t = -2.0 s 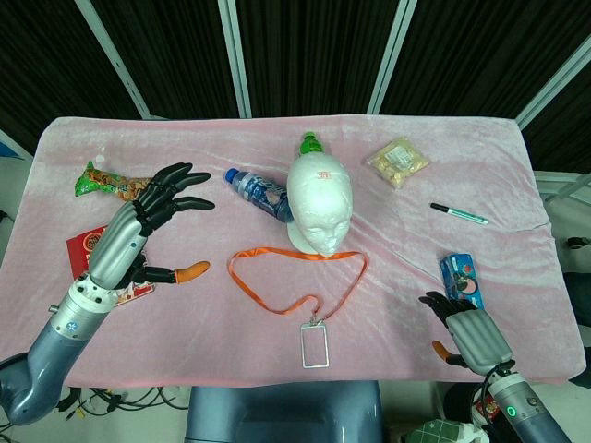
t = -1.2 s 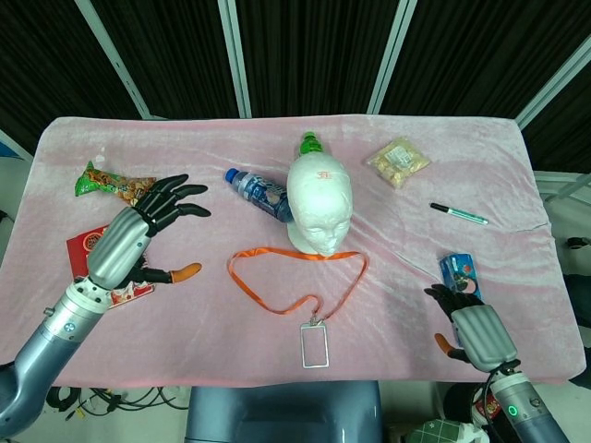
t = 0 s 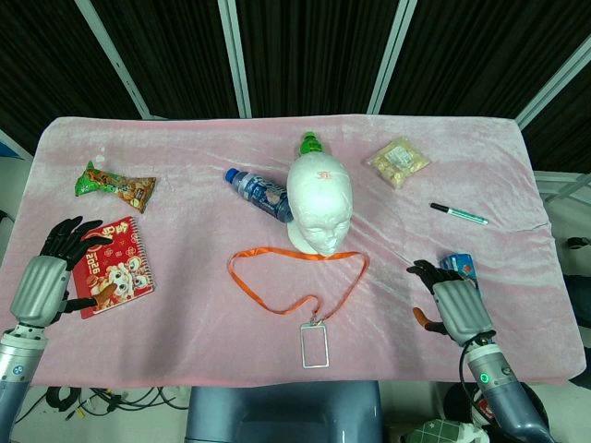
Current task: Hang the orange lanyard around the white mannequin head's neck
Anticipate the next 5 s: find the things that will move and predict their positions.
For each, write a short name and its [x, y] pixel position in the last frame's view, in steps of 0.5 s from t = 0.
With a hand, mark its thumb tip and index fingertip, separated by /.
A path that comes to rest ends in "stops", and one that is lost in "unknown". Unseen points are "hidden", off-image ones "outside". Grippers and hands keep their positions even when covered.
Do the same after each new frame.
left robot hand: [115, 285]/[112, 241] [92, 298]/[81, 256] [95, 302]/[78, 262] [95, 301]/[79, 261] [94, 299]/[78, 260] [93, 299]/[78, 259] [93, 299]/[78, 260] [91, 300]/[78, 260] [92, 300]/[78, 260] [92, 300]/[78, 260] [119, 283]/[115, 238]
right robot hand: [414, 309]/[407, 269] [369, 285]/[365, 254] [361, 269]/[357, 246] [352, 265]/[350, 246] [350, 259]/[349, 245] [350, 256]/[350, 247] [350, 255]/[349, 249] [349, 255]/[349, 250] [350, 255]/[349, 252] [345, 257]/[344, 254] [345, 259]/[345, 257]

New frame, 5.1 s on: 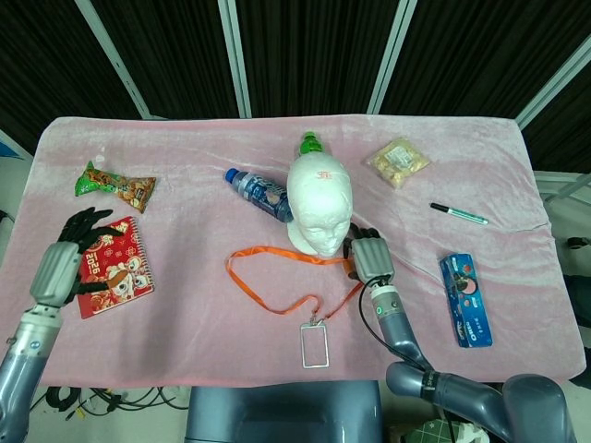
left robot hand: [124, 280]/[123, 234] [195, 234]/[193, 210] [226, 245]/[223, 224] [244, 258]/[240, 239] [246, 262]/[244, 245] [243, 258]/[241, 248] [242, 257]/[240, 250] [241, 256]/[239, 251] [240, 256]/[238, 253] [246, 257]/[244, 256] [257, 263]/[255, 261]

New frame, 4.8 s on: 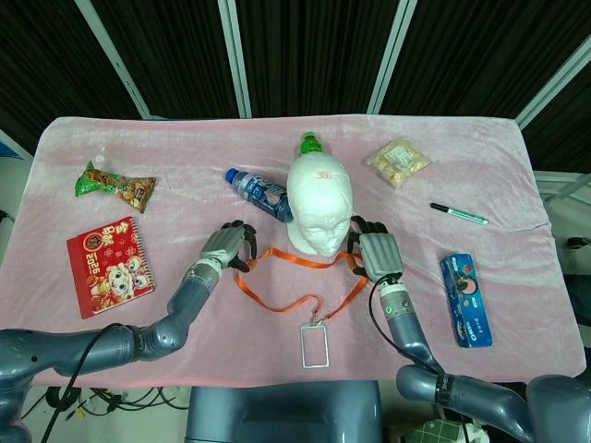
orange lanyard with badge holder: [306, 298] [308, 302] [321, 272] [319, 241] [319, 222] [317, 205] [313, 199] [312, 193] [317, 210] [322, 214] [332, 218]
left robot hand: [256, 260]/[254, 258] [259, 267]/[258, 264] [250, 232]/[249, 229] [243, 194]/[241, 190] [242, 172]/[240, 169] [239, 155]/[236, 153] [241, 161]/[239, 159] [239, 162]/[237, 160] [247, 183]/[239, 146] [246, 188]/[237, 141] [215, 194]/[207, 145]
right robot hand: [350, 256]/[350, 253] [361, 253]/[362, 250] [380, 233]/[382, 230] [380, 212]/[381, 209] [380, 185]/[381, 183] [379, 162]/[380, 159] [371, 152]/[373, 149] [369, 142]/[370, 139] [363, 157]/[368, 129] [379, 156]/[404, 115] [449, 168]/[478, 119]

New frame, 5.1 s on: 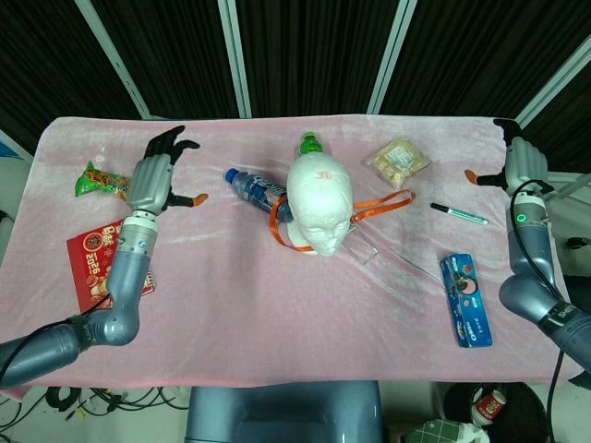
left robot hand: [207, 196]/[199, 146] [180, 205]/[171, 155] [104, 262]/[89, 213] [66, 298]/[47, 250] [61, 307]/[42, 258] stops
right robot hand: [465, 172]/[494, 121] [433, 197]/[451, 142] [450, 233]/[453, 201] [431, 267]/[425, 245] [393, 276]/[386, 255] [374, 273]/[366, 254] [370, 275]/[363, 257] [368, 277]/[361, 260] [365, 284]/[357, 266] [365, 291]/[356, 273] [361, 296]/[353, 279]

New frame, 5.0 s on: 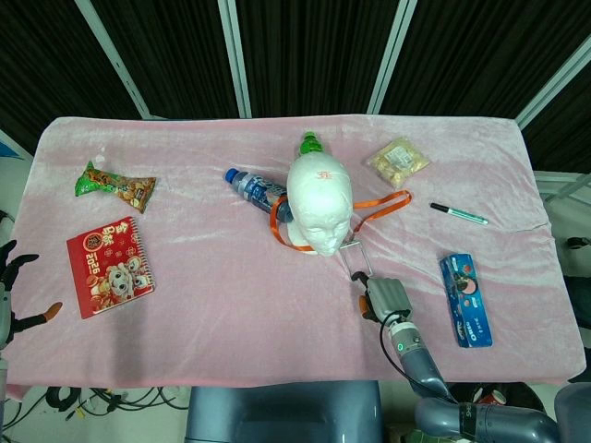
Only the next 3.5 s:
orange lanyard with badge holder: [334, 226] [334, 230] [334, 235] [335, 243] [335, 253] stops
left robot hand: [61, 303]/[39, 256] [63, 303]/[40, 257] [61, 303]/[39, 256] [60, 302]/[38, 256] [60, 302]/[38, 256] [58, 301]/[35, 255] [60, 305]/[39, 258] [71, 320]/[56, 270]
right robot hand: [361, 296]/[353, 279] [357, 304]/[347, 285] [352, 313]/[341, 294] [348, 325]/[337, 306] [344, 343]/[331, 324] [342, 364]/[328, 344] [373, 347]/[364, 299] [452, 338]/[457, 283]

